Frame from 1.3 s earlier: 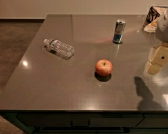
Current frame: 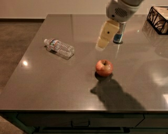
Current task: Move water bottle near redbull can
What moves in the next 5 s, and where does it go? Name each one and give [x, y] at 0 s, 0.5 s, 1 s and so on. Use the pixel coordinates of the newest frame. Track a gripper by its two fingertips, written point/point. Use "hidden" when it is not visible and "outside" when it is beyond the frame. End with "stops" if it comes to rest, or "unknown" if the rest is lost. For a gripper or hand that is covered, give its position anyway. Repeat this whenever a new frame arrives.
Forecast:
clear plastic water bottle: [60, 48] [60, 48] [60, 48] [60, 48] [60, 48] [60, 47] [61, 46] [71, 41] [82, 36] [93, 36] [103, 37]
robot gripper: [99, 49]/[107, 34] [83, 46]/[92, 32] [71, 47]/[80, 33] [63, 51]/[72, 38] [58, 58]/[68, 43] [61, 57]/[69, 45] [65, 54]/[68, 47] [75, 49]/[78, 42] [87, 44]/[90, 38] [98, 44]/[101, 38] [109, 45]/[111, 39]

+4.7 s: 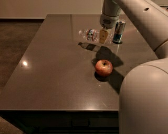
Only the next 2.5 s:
clear plastic water bottle: [96, 36] [106, 38] [112, 41] [114, 41] [117, 42] [118, 42]
robot gripper: [102, 44]/[104, 38] [111, 46]/[113, 40] [117, 48]/[120, 42] [119, 49]/[121, 43] [120, 50]/[123, 43] [122, 51]/[124, 44]

